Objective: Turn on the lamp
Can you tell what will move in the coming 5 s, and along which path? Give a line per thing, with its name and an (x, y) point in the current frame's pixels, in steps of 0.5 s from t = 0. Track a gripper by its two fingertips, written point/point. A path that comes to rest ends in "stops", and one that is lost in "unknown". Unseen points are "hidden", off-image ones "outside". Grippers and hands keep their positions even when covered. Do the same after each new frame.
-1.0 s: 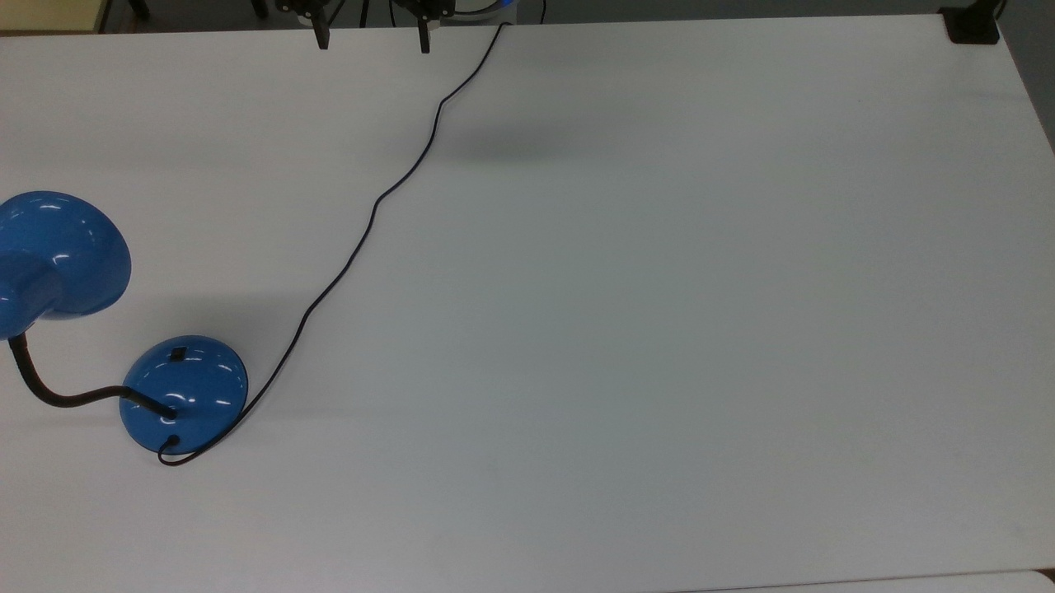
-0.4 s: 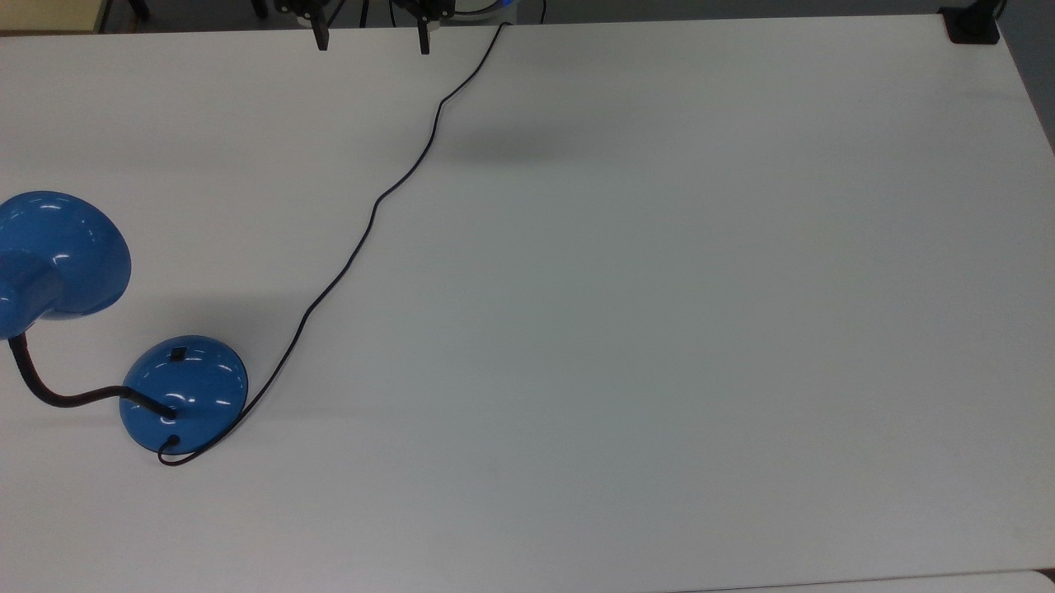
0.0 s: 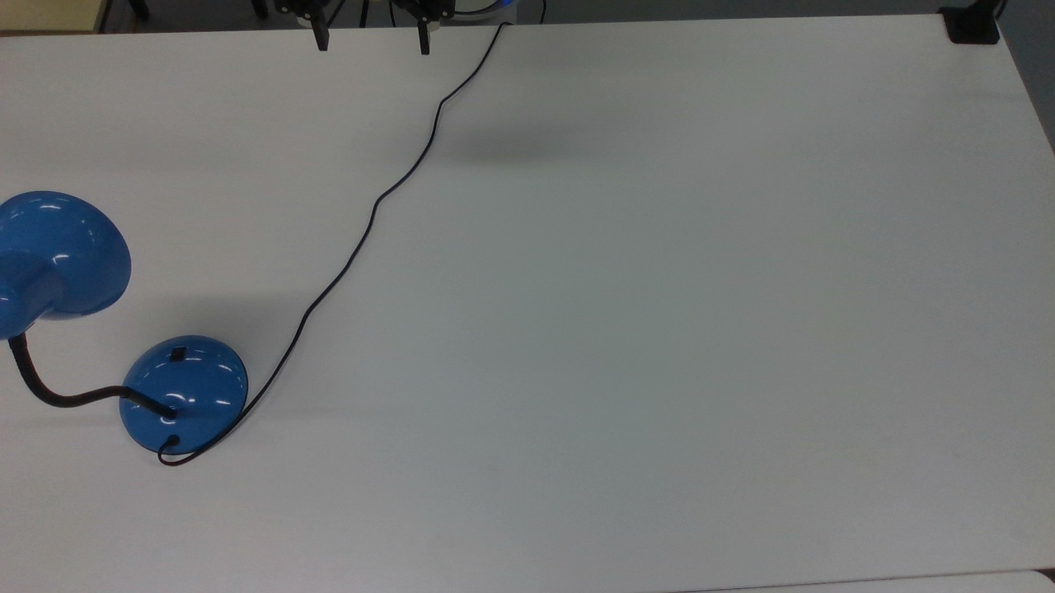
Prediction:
black robot gripper: (323, 49)/(425, 53) (328, 53)/(430, 56) (336, 55)/(436, 46) (273, 85)/(339, 87) (204, 223)/(212, 225) (156, 294)/(164, 296) (144, 336)/(153, 338) (147, 352)/(155, 354) (164, 358)/(173, 360) (168, 365)/(178, 368) (171, 351)/(184, 355)

